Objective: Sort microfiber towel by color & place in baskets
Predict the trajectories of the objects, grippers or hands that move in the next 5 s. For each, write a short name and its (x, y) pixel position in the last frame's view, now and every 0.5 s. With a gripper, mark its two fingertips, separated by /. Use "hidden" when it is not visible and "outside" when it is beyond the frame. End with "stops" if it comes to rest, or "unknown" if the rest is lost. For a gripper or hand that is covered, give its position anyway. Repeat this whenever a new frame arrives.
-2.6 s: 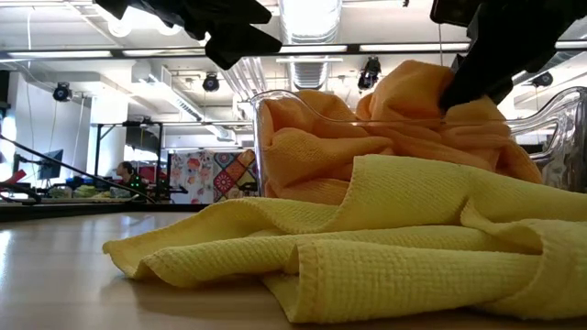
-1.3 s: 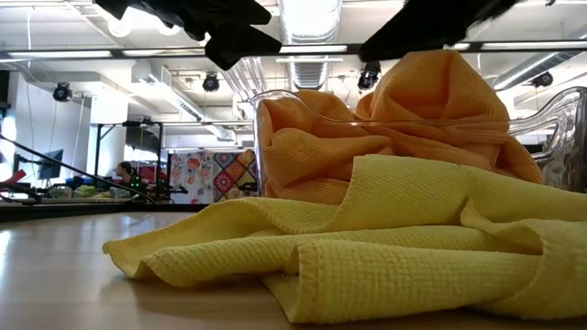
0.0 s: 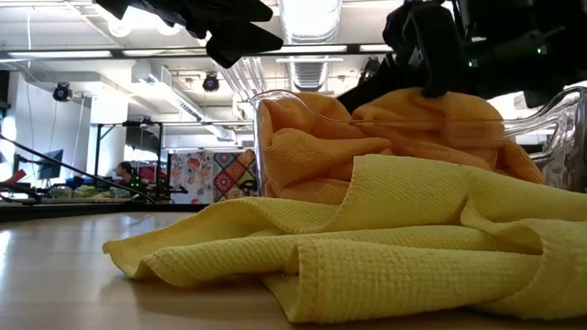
robot's right gripper: (325, 110)/(325, 111) (327, 139)/(327, 139) (327, 127)/(327, 127) (346, 99)/(346, 99) (362, 140)/(362, 140) (362, 178)/(362, 178) (360, 166)/(360, 166) (359, 154)/(359, 155) (364, 121)/(364, 127) (380, 47)/(377, 62) outside

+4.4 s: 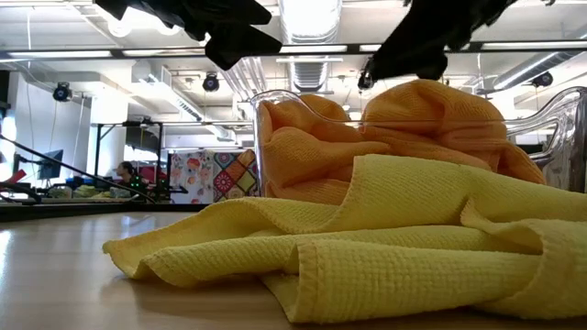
yellow microfiber towel: (394, 242) (394, 242) (394, 242) (394, 242) (394, 242) (394, 242) (407, 209) (423, 167) (420, 117) (405, 61) (382, 27)
orange microfiber towel: (400, 161) (400, 161) (400, 161) (400, 161) (400, 161) (400, 161) (392, 161) (382, 161) stops
clear plastic basket: (422, 172) (422, 172) (422, 172) (422, 172) (422, 172) (422, 172) (414, 172) (404, 172) stops
robot's left gripper: (278, 46)/(270, 21) (278, 46)/(270, 21) (281, 41)/(273, 15) (282, 37)/(274, 11) (285, 30)/(277, 4) stops
robot's right gripper: (374, 65)/(373, 77) outside outside outside outside outside outside outside outside outside outside

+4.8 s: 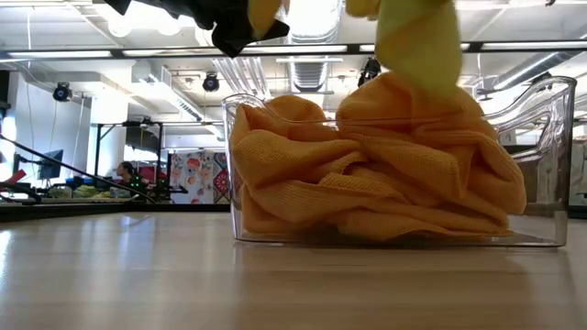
yellow microfiber towel: (396, 27) (361, 27) (345, 53) (361, 82) (359, 93) (364, 103) (360, 112) (354, 122) (348, 132) (348, 147) (350, 150)
robot's right gripper: outside outside outside (362, 4)/(362, 4) (347, 18)/(347, 18) (354, 24)/(354, 24) (383, 33)/(383, 33) (340, 33)/(340, 33) (335, 67)/(335, 67) (360, 118)/(360, 118) (381, 137)/(381, 137)

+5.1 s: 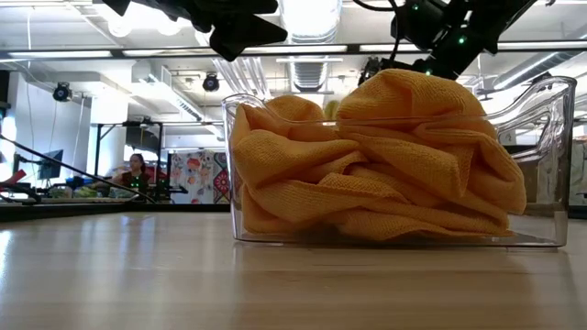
robot's left gripper: (284, 34)/(276, 10) (284, 34)/(277, 11) (285, 46)/(285, 28) (286, 45)/(286, 26) (285, 46)/(285, 28) (284, 49)/(284, 31) (283, 51)/(283, 32) stops
robot's right gripper: (381, 137)/(381, 137) (378, 139)/(383, 140) (391, 124)/(402, 127) (353, 75)/(360, 81) (332, 95)/(332, 95) (326, 128)/(326, 128) (338, 144)/(338, 144) (348, 162)/(348, 162) (355, 172)/(355, 172) (352, 167)/(352, 168) (349, 147)/(353, 150)

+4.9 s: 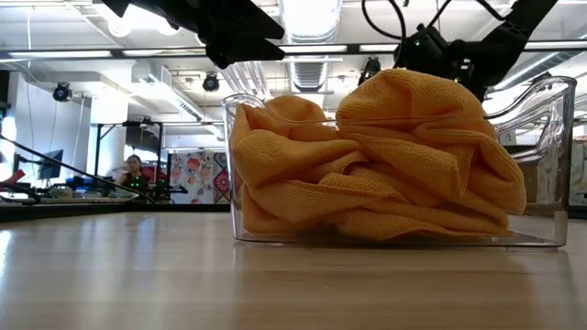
robot's left gripper: (282, 54)/(282, 36) (282, 53)/(282, 35) (282, 53)/(282, 35) (274, 36)/(269, 20) (216, 27)/(205, 8) (185, 35)/(171, 18) (171, 62)/(157, 48) (167, 58)/(152, 45) (146, 43)/(131, 31) (151, 80)/(142, 64) (153, 95)/(145, 78)
robot's right gripper: (348, 153)/(352, 155) (351, 139)/(356, 141) (350, 153)/(358, 156) (362, 102)/(370, 108) (398, 45)/(396, 56) (431, 40)/(424, 52) (451, 46)/(443, 58) (460, 51)/(450, 60) (469, 41)/(454, 50) (474, 36)/(457, 45) (472, 54)/(453, 65)

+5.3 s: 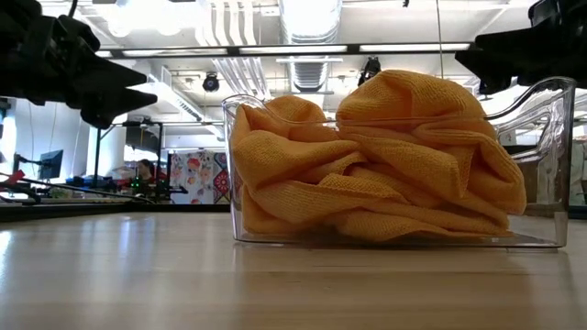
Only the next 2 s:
robot's left gripper: (154, 98)/(146, 82) (155, 103)/(147, 88) (155, 108)/(147, 94) stops

